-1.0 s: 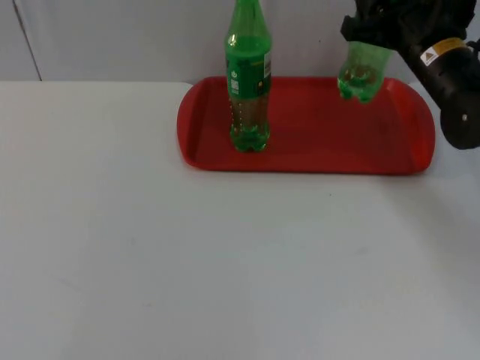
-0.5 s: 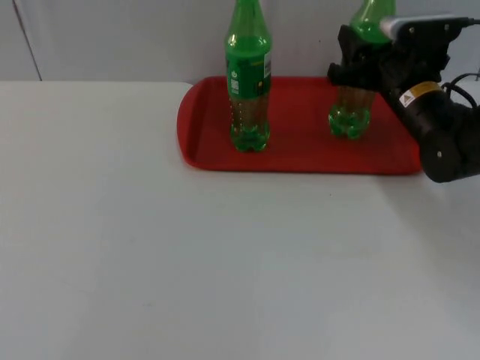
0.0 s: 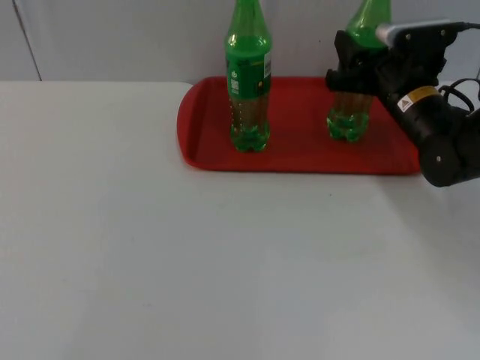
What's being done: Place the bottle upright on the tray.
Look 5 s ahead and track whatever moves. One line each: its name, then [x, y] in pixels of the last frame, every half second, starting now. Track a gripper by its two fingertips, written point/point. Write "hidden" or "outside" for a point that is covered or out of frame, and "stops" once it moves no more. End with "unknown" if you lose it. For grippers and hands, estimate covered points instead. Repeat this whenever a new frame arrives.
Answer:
robot's right gripper: [343, 39]/[371, 35] [333, 42]/[379, 35] [323, 45]/[373, 35] [315, 60]/[364, 48] [325, 77]/[374, 66] [342, 116]/[396, 105] [383, 114]/[446, 101] [420, 100]/outside outside outside outside

